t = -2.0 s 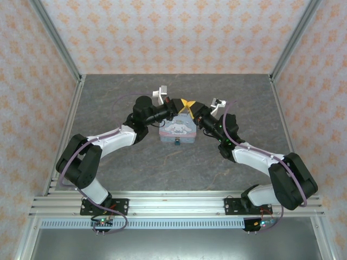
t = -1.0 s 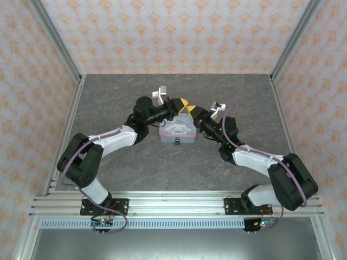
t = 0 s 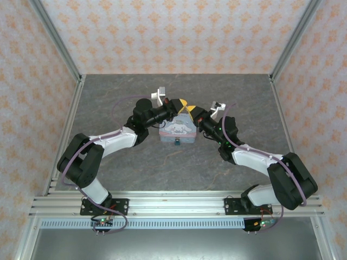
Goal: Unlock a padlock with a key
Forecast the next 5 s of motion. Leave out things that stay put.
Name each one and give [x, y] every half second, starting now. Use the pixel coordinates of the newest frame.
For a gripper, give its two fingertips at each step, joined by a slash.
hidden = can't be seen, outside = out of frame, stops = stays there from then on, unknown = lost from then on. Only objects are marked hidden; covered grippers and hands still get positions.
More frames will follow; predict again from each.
light blue cartoon tin box: [178, 128] [178, 128] [178, 128] [178, 128] [178, 128] [178, 127] [179, 125] [181, 123] [182, 122] [184, 121] [186, 121]
small silver key: [186, 108] [189, 111] [191, 113] [193, 115] [192, 117] stops
robot's left gripper: [188, 104]/[188, 104] [186, 106]/[187, 104] [164, 111]/[174, 104] [158, 148]/[171, 147] [171, 149]/[183, 151] [173, 142]/[185, 145] [175, 141]/[186, 144] [181, 139]/[191, 142] [183, 138]/[193, 140] [184, 137]/[194, 139] [189, 135]/[197, 136]
robot's right gripper: [187, 109]/[187, 109] [186, 110]/[186, 110] [192, 112]/[192, 112] [194, 117]/[194, 117] stops

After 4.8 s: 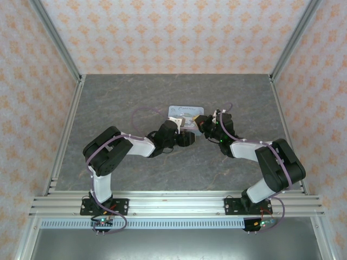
robot's left gripper: [188, 136]/[197, 137] [189, 136]/[197, 137] [190, 135]/[197, 136] [191, 136]/[197, 136] [192, 135]/[197, 135] [192, 136]/[197, 134] [193, 135]/[199, 133] [194, 137]/[201, 135] [195, 135]/[201, 133] [196, 132]/[200, 131] [197, 131]/[198, 130]

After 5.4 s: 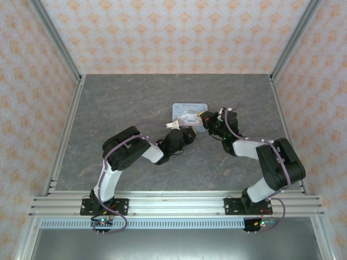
light blue cartoon tin box: [190, 118] [188, 121] [188, 123] [188, 125] [189, 127] [188, 125] [188, 123] stops
small silver key: [197, 115] [202, 119] [201, 127] [199, 135] [197, 142] [197, 142] [196, 141] [194, 140] [192, 139] [191, 138] [190, 137]
robot's left gripper: [196, 133]/[197, 132] [191, 137]/[192, 137] [186, 138]/[187, 138] [185, 139]/[186, 139] [187, 141]/[188, 140] [189, 137]/[190, 137] [188, 136]/[189, 136] stops
robot's right gripper: [198, 114]/[198, 114] [203, 120]/[203, 120] [206, 143]/[206, 143] [202, 150]/[202, 150] [198, 144]/[198, 144] [198, 144]/[198, 144] [198, 143]/[198, 143] [194, 143]/[194, 143] [193, 141]/[193, 141] [192, 139]/[192, 139] [191, 138]/[191, 138]

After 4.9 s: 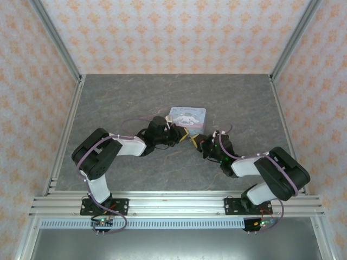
robot's right gripper: [191, 138]/[191, 138] [191, 137]/[191, 137] [191, 137]/[191, 137] [190, 135]/[190, 135] [191, 133]/[191, 133] [191, 132]/[191, 132] [189, 133]/[189, 133] [187, 132]/[187, 132] [186, 135]/[186, 135] [185, 133]/[185, 137] [189, 133]/[191, 141]

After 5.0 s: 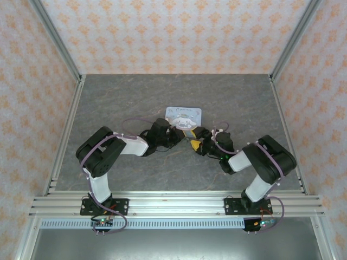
robot's right gripper: [189, 132]/[191, 140] [190, 138]/[197, 140] [190, 150]/[198, 146] [190, 149]/[196, 144] [187, 145]/[193, 141] [189, 143]/[190, 142] [189, 142]/[189, 142] [190, 143]/[197, 139] [189, 145]/[196, 141] [188, 143]/[191, 140] [185, 143]/[192, 138]

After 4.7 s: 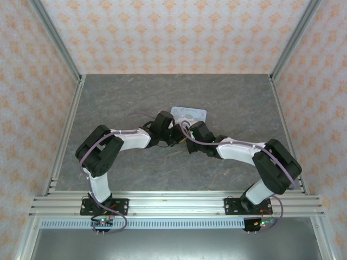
light blue cartoon tin box: [187, 123] [188, 123] [187, 121] [186, 118] [185, 115] [184, 114] [184, 113] [184, 113] [184, 113] [185, 113] [187, 116]
small blue padlock: hidden hidden hidden hidden [186, 131] [186, 129] [186, 128] [187, 127] [187, 127] [188, 127] [193, 129]
small silver key: hidden [189, 142] [188, 141] [187, 138] [187, 136] [187, 135] [187, 133] hidden hidden hidden hidden
robot's left gripper: [189, 138]/[190, 137] [189, 139]/[190, 138] [183, 144]/[191, 140] [173, 143]/[185, 137] [167, 142]/[181, 134] [166, 135]/[180, 127] [165, 125]/[179, 116] [166, 123]/[179, 114] [166, 122]/[180, 113] [166, 122]/[179, 113] [163, 121]/[177, 112]
robot's right gripper: [188, 142]/[188, 141] [188, 143]/[197, 137] [188, 143]/[198, 141] [188, 143]/[197, 143] [183, 120]/[191, 122] [189, 135]/[195, 136] [186, 132]/[192, 132] [185, 130]/[190, 131] [183, 131]/[188, 131] [185, 132]/[185, 132] [192, 136]/[192, 136]

